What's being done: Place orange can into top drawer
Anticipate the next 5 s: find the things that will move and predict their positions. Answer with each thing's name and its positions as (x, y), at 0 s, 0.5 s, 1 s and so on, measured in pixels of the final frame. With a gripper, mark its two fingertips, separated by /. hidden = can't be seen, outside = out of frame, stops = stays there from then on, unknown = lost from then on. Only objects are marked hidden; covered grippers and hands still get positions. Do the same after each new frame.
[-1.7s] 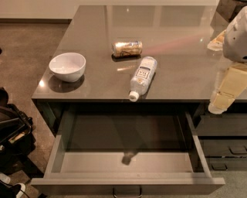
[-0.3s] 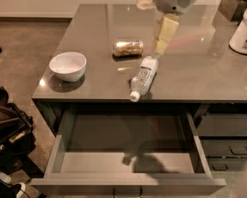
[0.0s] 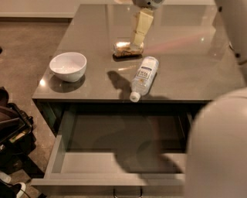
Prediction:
robot gripper with yellow fingers: (134, 48)/(116, 1) (134, 46)/(121, 0) (135, 43)/(125, 0) (136, 42)/(128, 0) (136, 41)/(129, 0) (140, 49)/(131, 9) (144, 56)/(133, 17) (140, 60)/(132, 21) (136, 63)/(130, 24) (134, 59)/(129, 33) (132, 57)/(128, 36)

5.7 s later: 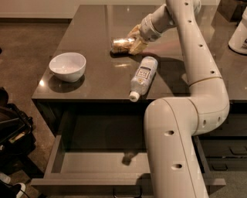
orange can: (125, 45) (125, 43) (129, 36) (145, 24) (169, 4) (172, 1) (170, 0) (167, 0) (169, 2) (172, 5) (169, 12)
robot gripper with yellow fingers: (131, 53)/(128, 36) (134, 49)/(128, 32) (139, 42)/(131, 24) (156, 32)/(148, 15) (183, 14)/(174, 0) (186, 8)/(177, 0) (183, 9)/(176, 0) (172, 4)/(173, 0) (170, 12)/(175, 2) (173, 26)/(179, 4) (169, 37)/(179, 10)

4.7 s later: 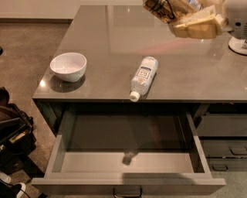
orange can: (173, 5) (167, 15) (161, 25) (148, 63) (144, 88) (145, 103) (145, 109) (138, 123) (132, 133) (132, 133) (133, 137)
robot gripper with yellow fingers: (173, 31)/(181, 5) (168, 41)/(178, 13) (162, 51)/(174, 22) (147, 83)/(160, 60) (145, 106)/(155, 85) (146, 120)/(155, 99) (145, 124)/(154, 104) (137, 137)/(147, 120) (132, 146)/(142, 132) (132, 146)/(142, 132) (132, 149)/(147, 130)

